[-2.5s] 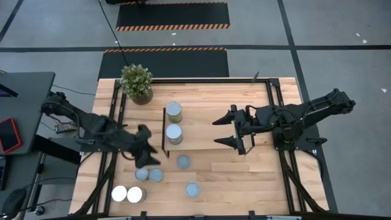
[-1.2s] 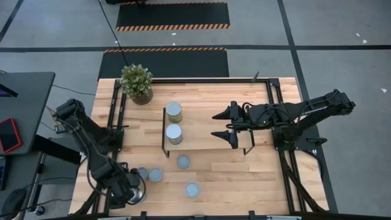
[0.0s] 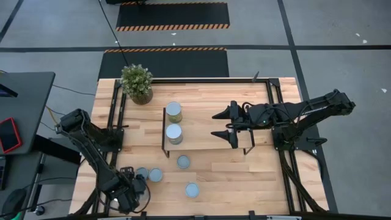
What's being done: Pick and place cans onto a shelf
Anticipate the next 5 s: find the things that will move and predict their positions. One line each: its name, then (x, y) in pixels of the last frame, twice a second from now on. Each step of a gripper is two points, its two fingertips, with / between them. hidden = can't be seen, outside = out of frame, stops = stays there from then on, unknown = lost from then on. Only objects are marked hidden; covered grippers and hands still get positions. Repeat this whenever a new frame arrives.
tall can with pale label: (137, 195) (139, 193) (142, 192) (162, 182) (184, 163) (196, 112) (194, 113) stops
robot's left gripper: (131, 184)/(132, 202) (139, 186)/(140, 204) (141, 185)/(144, 200) (152, 186)/(156, 200) (182, 155)/(186, 169) (191, 105)/(196, 117) (192, 99)/(196, 110) (191, 105)/(194, 117) stops
robot's right gripper: (211, 132)/(212, 117) (210, 131)/(212, 116) (213, 132)/(214, 117) (222, 134)/(220, 119) (224, 132)/(223, 117) (225, 120)/(226, 106) (224, 116)/(227, 102) stops

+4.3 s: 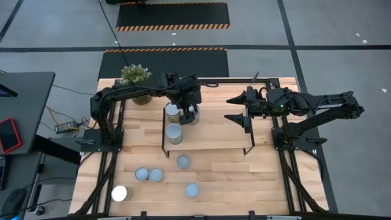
robot's left gripper: (194, 105)/(195, 119) (193, 105)/(195, 118) (192, 103)/(195, 116) (191, 103)/(194, 117) (192, 95)/(195, 110) (180, 100)/(185, 114) (176, 112)/(181, 127) (171, 123)/(176, 138) (163, 145)/(166, 162) (146, 169)/(149, 184) (123, 186)/(125, 200)
robot's right gripper: (224, 116)/(226, 102) (224, 116)/(226, 102) (224, 116)/(226, 103) (224, 116)/(226, 103) (221, 118)/(224, 104) (207, 120)/(212, 106) (200, 117)/(204, 103) (198, 117)/(202, 103) (209, 118)/(212, 104) (213, 129)/(215, 114) (214, 133)/(216, 118)

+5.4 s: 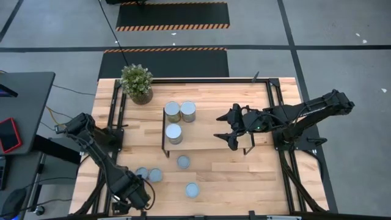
tall can with yellow label: (122, 194) hidden hidden hidden hidden (131, 193) (155, 186) (179, 163) (202, 137) (198, 132) (196, 133)
robot's left gripper: (117, 188)/(117, 206) (111, 189)/(106, 209) (113, 186)/(109, 205) (118, 190)/(114, 209) (125, 187)/(123, 205) (130, 187)/(131, 202) (154, 183)/(156, 198) (181, 152)/(184, 165) (198, 129)/(200, 143) (194, 125)/(197, 138) (195, 126)/(196, 141)
robot's right gripper: (214, 134)/(217, 120) (214, 134)/(217, 119) (214, 134)/(217, 119) (214, 134)/(217, 120) (213, 134)/(217, 119) (214, 134)/(217, 119) (216, 131)/(219, 116) (220, 129)/(223, 115) (225, 132)/(228, 118) (217, 137)/(220, 124) (208, 139)/(211, 125)

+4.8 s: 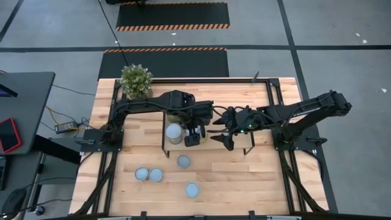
tall can with yellow label: (197, 133) (194, 133) (192, 133) (195, 133) (198, 132) (199, 132) (199, 132) (192, 132) stops
robot's left gripper: (195, 125)/(197, 140) (195, 125)/(196, 140) (191, 127)/(192, 142) (191, 126)/(191, 142) (190, 126)/(191, 142) (192, 125)/(192, 141) (190, 120)/(191, 136) (179, 120)/(181, 136) stops
robot's right gripper: (210, 137)/(213, 124) (207, 140)/(209, 126) (207, 135)/(211, 121) (206, 130)/(211, 117) (211, 133)/(215, 120) (211, 137)/(215, 123) (210, 132)/(215, 118) (203, 133)/(208, 120) (202, 115)/(209, 103) (197, 109)/(203, 97) (198, 104)/(204, 92)

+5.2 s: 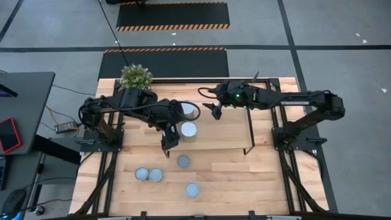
short can with orange label: (142, 174) (142, 174) (142, 174) (142, 174) (142, 174) (142, 174) (142, 174) (141, 177) (153, 183) (174, 158) (194, 133)
robot's left gripper: (177, 122)/(181, 137) (169, 149)/(170, 165) (153, 161)/(155, 173) (146, 161)/(147, 169) (139, 168)/(139, 175) (131, 169)/(129, 184) (140, 169)/(140, 185) (143, 174)/(144, 186) (155, 179)/(153, 194) (196, 143)/(197, 157) (213, 110)/(217, 121)
robot's right gripper: (203, 104)/(208, 92) (215, 132)/(217, 118) (217, 160)/(216, 143) (210, 173)/(210, 156) (194, 184)/(196, 167) (186, 187)/(190, 171) (186, 186)/(190, 170) (187, 181)/(191, 165) (202, 166)/(207, 151) (221, 154)/(226, 139) (236, 136)/(241, 123)

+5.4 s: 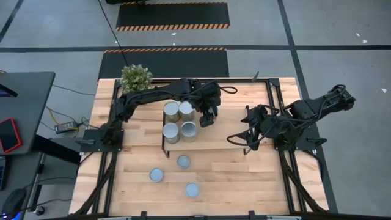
short can with orange label: (211, 113) (209, 115) (210, 116) (210, 116) (203, 116) stops
robot's left gripper: (210, 108)/(212, 118) (208, 108)/(209, 122) (207, 102)/(209, 118) (208, 94)/(212, 112) (201, 96)/(206, 114) (182, 125)/(180, 145) (156, 158)/(155, 177) (144, 175)/(144, 192) (148, 170)/(151, 185) (157, 168)/(160, 182) (163, 177)/(162, 190)
robot's right gripper: (236, 135)/(241, 122) (233, 132)/(239, 118) (229, 131)/(234, 117) (222, 117)/(227, 104) (211, 117)/(215, 104) (216, 119)/(221, 105) (216, 128)/(221, 113) (213, 129)/(219, 115) stops

